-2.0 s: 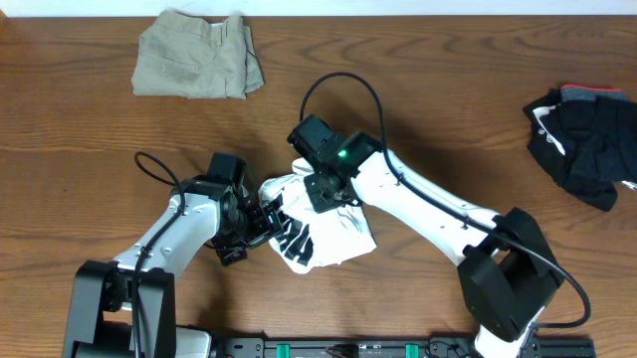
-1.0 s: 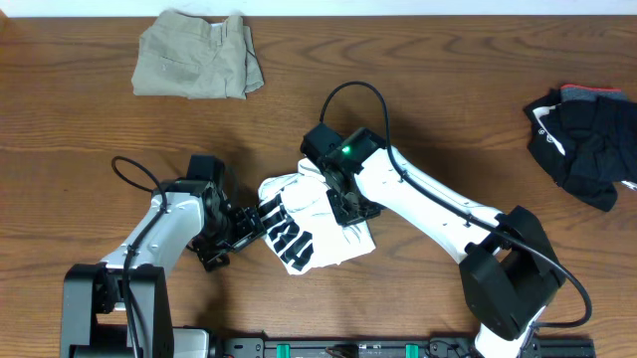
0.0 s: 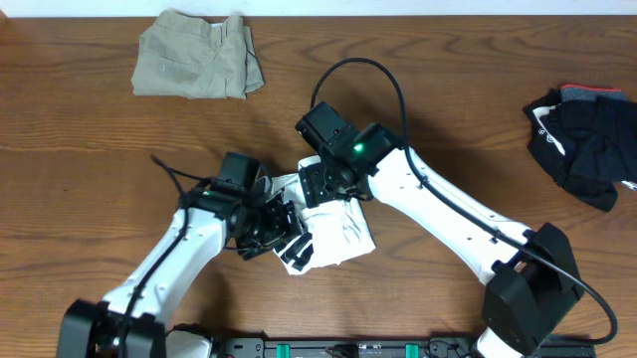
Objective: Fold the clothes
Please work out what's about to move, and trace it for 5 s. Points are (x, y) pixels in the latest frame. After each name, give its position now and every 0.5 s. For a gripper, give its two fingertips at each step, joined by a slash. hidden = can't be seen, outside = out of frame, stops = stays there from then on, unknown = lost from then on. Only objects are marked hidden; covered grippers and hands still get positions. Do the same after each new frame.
white shirt with black print: (317, 221) (317, 221) (318, 220) (339, 216) (341, 216) (346, 216) (350, 216) (353, 216) stops
robot's left gripper: (275, 244)/(307, 230) (276, 247)/(308, 232) (276, 247)/(308, 232) (275, 244)/(307, 229) (275, 238)/(304, 224) (273, 241)/(300, 227) (273, 240)/(300, 226) (273, 241)/(300, 227) (263, 235)/(292, 222) (267, 237)/(297, 227) (297, 228)/(328, 220)
robot's right gripper: (310, 193)/(347, 185) (319, 195)/(349, 193) (340, 201)/(351, 200) (365, 200)/(370, 200) (368, 197)/(370, 197) (383, 204)/(387, 204) (407, 207)/(418, 206) (410, 209)/(444, 204) (424, 221)/(465, 215) (416, 210)/(467, 207) (371, 182)/(416, 180)

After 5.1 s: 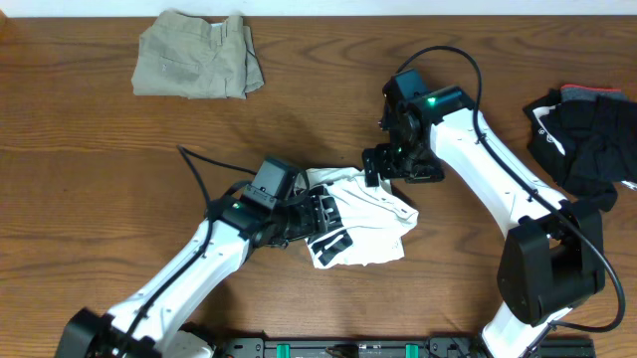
white shirt with black print: (355, 216) (355, 216) (355, 216) (354, 217) (354, 217) (354, 217) (351, 218) (338, 222) (322, 227) stops
robot's left gripper: (300, 227)/(330, 219) (302, 237)/(332, 228) (276, 249)/(306, 237) (258, 250)/(285, 237) (297, 222)/(323, 213) (307, 235)/(333, 226) (306, 234)/(332, 224) (273, 236)/(297, 221) (259, 242)/(285, 229) (250, 238)/(280, 225) (272, 235)/(303, 226)
robot's right gripper: (367, 183)/(411, 181) (353, 189)/(393, 184) (344, 199)/(382, 194) (358, 186)/(396, 184) (370, 184)/(399, 183) (378, 184)/(395, 184) (395, 182)/(397, 182) (398, 181)/(404, 180) (394, 188)/(402, 189) (348, 236)/(381, 235) (347, 247)/(380, 251)

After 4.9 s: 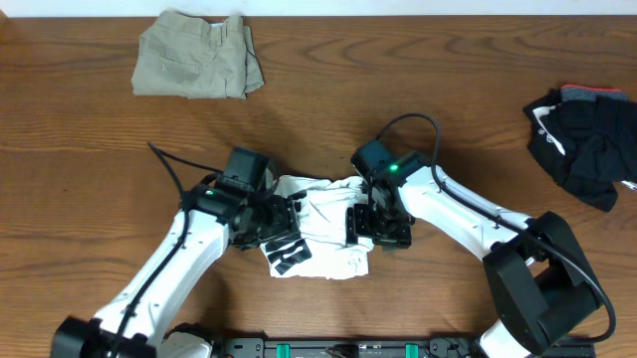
white shirt with black print: (320, 227) (317, 230) (310, 234) (300, 239) (294, 242) stops
robot's left gripper: (268, 233)/(299, 223) (268, 255)/(300, 246) (255, 264)/(287, 255) (238, 270)/(270, 259) (236, 272)/(263, 263) (222, 258)/(250, 244) (246, 256)/(273, 243) (253, 275)/(279, 264) (242, 287)/(269, 277) (238, 284)/(265, 274) (229, 276)/(262, 264)
robot's right gripper: (348, 245)/(381, 249) (342, 254)/(376, 257) (345, 252)/(379, 256) (337, 219)/(378, 222) (321, 215)/(325, 215) (298, 211)/(299, 211) (300, 227)/(300, 227) (309, 229)/(310, 229) (318, 218)/(320, 218) (312, 209)/(315, 209) (297, 208)/(312, 207)

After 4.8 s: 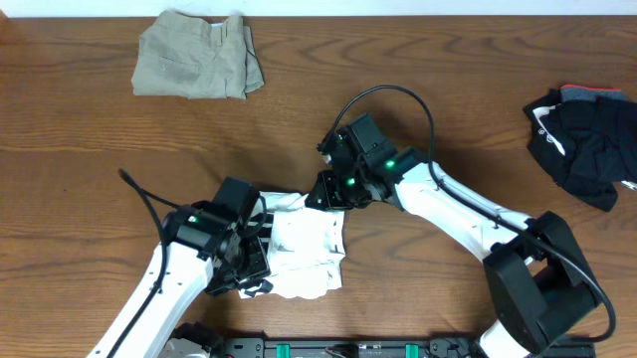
robot's left gripper: (235, 281)/(262, 271) (212, 276)/(244, 259) (202, 280)/(232, 260) (194, 281)/(223, 258) (163, 296)/(185, 264) (159, 299)/(180, 267) stops
robot's right gripper: (307, 203)/(311, 203) (274, 236)/(298, 232) (271, 240)/(296, 237) (270, 234)/(296, 230) (261, 218)/(289, 213) (266, 225)/(295, 218) (267, 232)/(294, 224) (273, 233)/(292, 227) (285, 229)/(286, 229) (278, 228)/(289, 225) (260, 243)/(282, 234)

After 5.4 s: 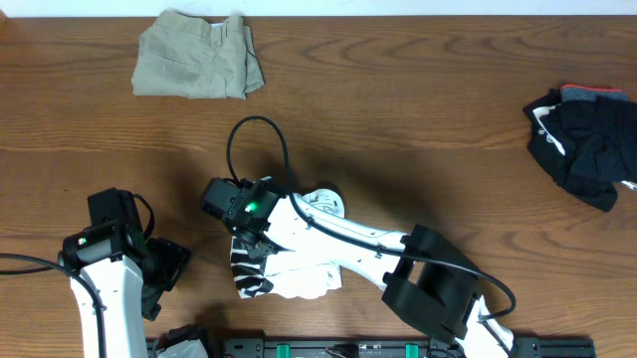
robot's left gripper: (158, 301)/(181, 265) (158, 301)/(181, 265) (158, 301)/(181, 265) (158, 301)/(181, 265) (157, 303)/(182, 264) (188, 277)/(216, 250) (222, 271)/(252, 249) (237, 272)/(266, 250) stops
robot's right gripper: (273, 239)/(284, 235) (276, 236)/(278, 235) (288, 229)/(288, 229) (303, 221)/(303, 221) (311, 225)/(316, 223) (315, 211)/(322, 209) (270, 198)/(292, 191) (281, 205)/(296, 200) (286, 211)/(299, 206) (276, 213)/(288, 208) (278, 219)/(291, 213)

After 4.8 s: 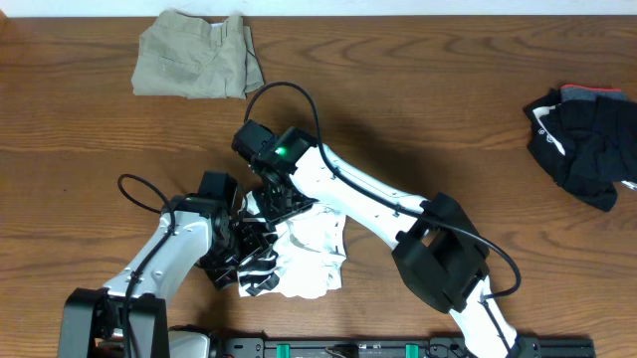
robot's left gripper: (238, 276)/(267, 255) (238, 276)/(267, 255) (238, 277)/(267, 255) (238, 277)/(267, 255) (238, 277)/(266, 256) (210, 279)/(236, 253) (237, 263)/(247, 255) (273, 257)/(274, 256) (299, 254)/(300, 253) (298, 260)/(299, 260) (293, 265)/(294, 265)
robot's right gripper: (275, 218)/(289, 212) (280, 219)/(289, 215) (288, 209)/(288, 209) (312, 197)/(313, 197) (341, 202)/(341, 202) (316, 206)/(316, 206) (289, 227)/(289, 227) (345, 178)/(345, 178) (338, 167)/(338, 167) (306, 220)/(306, 220) (284, 226)/(284, 226)

